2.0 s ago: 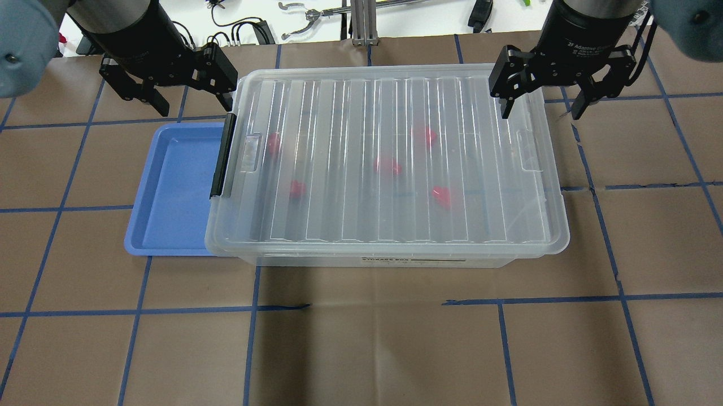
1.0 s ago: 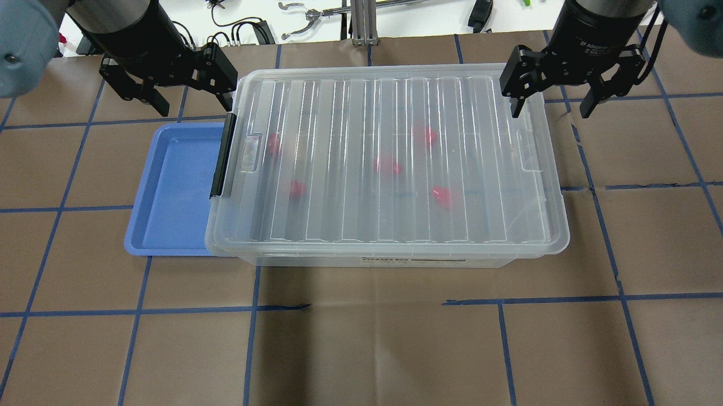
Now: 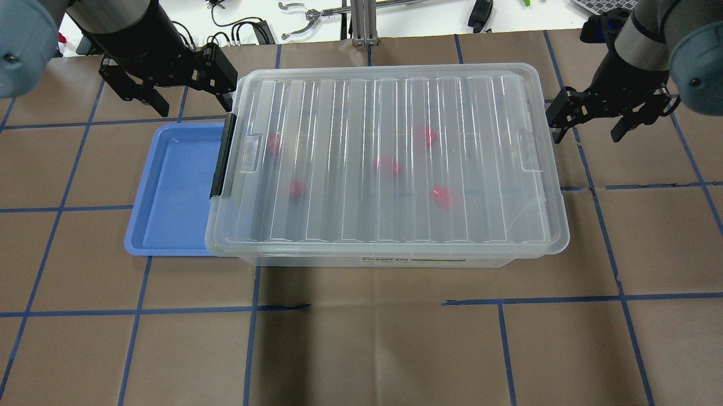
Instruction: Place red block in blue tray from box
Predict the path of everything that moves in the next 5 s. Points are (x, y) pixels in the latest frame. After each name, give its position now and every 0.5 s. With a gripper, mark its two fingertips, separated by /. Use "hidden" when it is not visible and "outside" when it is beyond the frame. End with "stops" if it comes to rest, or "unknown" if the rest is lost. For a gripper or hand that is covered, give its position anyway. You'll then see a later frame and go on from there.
clear plastic box lid: (390, 153) (390, 153) (390, 153) (393, 153) (407, 152) (425, 152) (441, 152) (456, 152) (466, 152) (474, 152) (489, 152)
robot's right gripper: (557, 139)/(611, 138) (546, 163)/(597, 163) (543, 174)/(593, 173) (544, 175)/(594, 174) (560, 173)/(610, 170) (578, 171)/(627, 168) (592, 173)/(642, 169) (611, 174)/(662, 171) (620, 174)/(670, 170) (629, 173)/(681, 170) (644, 175)/(697, 173)

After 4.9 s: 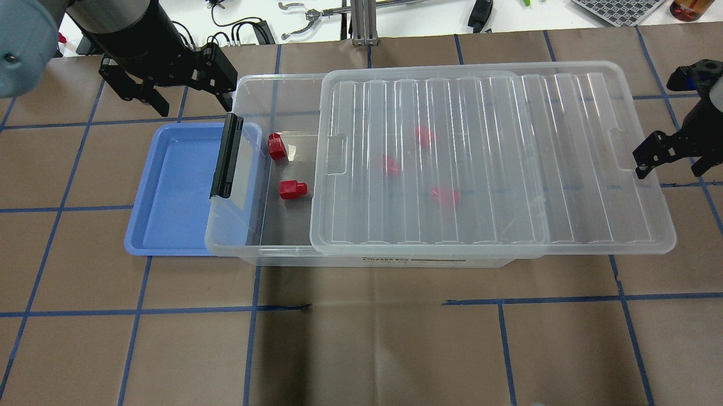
clear plastic box lid: (486, 152) (501, 153) (509, 153) stops
red block: (293, 189) (293, 189) (293, 189) (293, 189) (293, 189) (293, 189) (293, 189) (293, 188) (293, 184) (290, 174) (279, 141)
robot's left gripper: (169, 111)/(227, 106) (169, 111)/(227, 106) (170, 111)/(228, 106) (192, 113)/(245, 118) (230, 112)/(253, 144) (269, 124)/(272, 163) (285, 150)/(284, 187) (289, 161)/(288, 196) (291, 173)/(290, 198) (287, 172)/(287, 185) (277, 136)/(276, 150)
robot's right gripper: (642, 174)/(694, 173) (659, 177)/(712, 177) (667, 178)/(721, 178) (675, 169)/outside (674, 137)/outside (612, 102)/(681, 109) (528, 102)/(595, 112) (497, 110)/(563, 120) (507, 109)/(573, 117) (513, 109)/(579, 117) (513, 109)/(579, 117)

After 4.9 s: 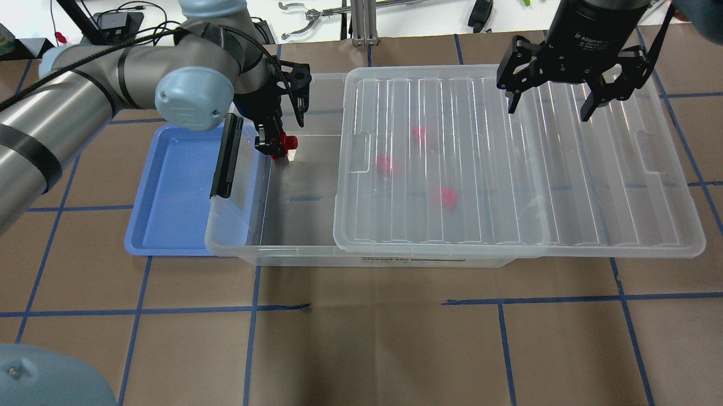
red block: (282, 143) (267, 131) (205, 129) (180, 140) (178, 159) (182, 175) (197, 182) stops
robot's left gripper: (280, 142)/(279, 156) (263, 129)/(262, 144) (212, 124)/(212, 139) (149, 134)/(146, 148) (153, 149)/(150, 163) (183, 171)/(180, 184) (195, 169)/(191, 189) (190, 156)/(183, 189) (166, 143)/(156, 179) (146, 136)/(128, 180) (147, 140)/(144, 185)
robot's right gripper: (513, 109)/(579, 117) (512, 109)/(578, 117) (511, 109)/(577, 117) (522, 107)/(587, 113) (611, 98)/(675, 103) (668, 109)/outside (693, 139)/outside (709, 162)/outside (704, 171)/outside (690, 173)/outside (684, 172)/outside

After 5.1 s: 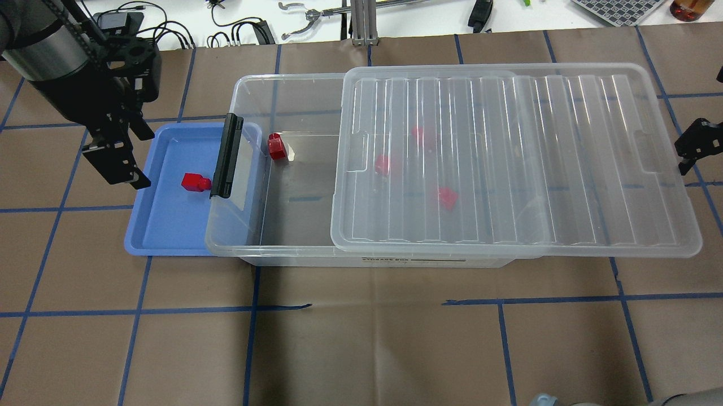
clear plastic box lid: (508, 153) (503, 152) (483, 152) (474, 152) (458, 152) (449, 152) (436, 152) (426, 154) (414, 155) (402, 155) (392, 155)
robot's left gripper: (150, 140)/(150, 184) (159, 136)/(191, 170) (156, 139)/(215, 142) (158, 138)/(218, 135) (157, 146)/(218, 139) stops
robot's right gripper: (683, 171)/outside (670, 167)/outside (655, 175)/(709, 182) (643, 173)/(697, 180) (630, 171)/(683, 177) (621, 170)/(674, 177) (607, 167)/(659, 175) (594, 170)/(646, 177) (587, 173)/(639, 182) (574, 176)/(625, 186) (563, 177)/(614, 186)

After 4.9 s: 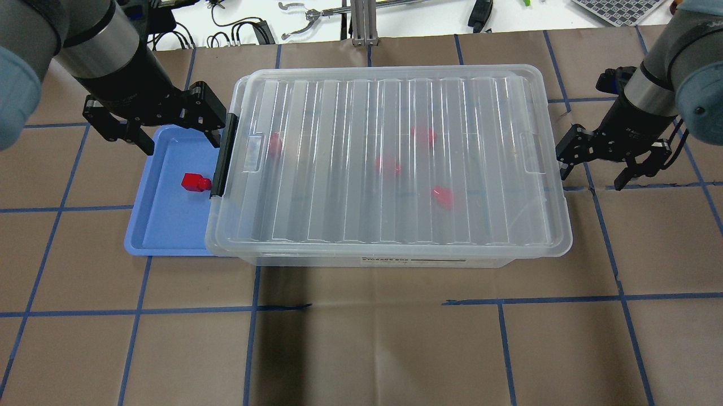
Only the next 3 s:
robot's right gripper: (563, 177)/(614, 186) (562, 176)/(613, 186) (565, 164)/(617, 173) (559, 131)/(616, 140) (508, 115)/(570, 124) (499, 113)/(563, 119) (503, 113)/(567, 118)

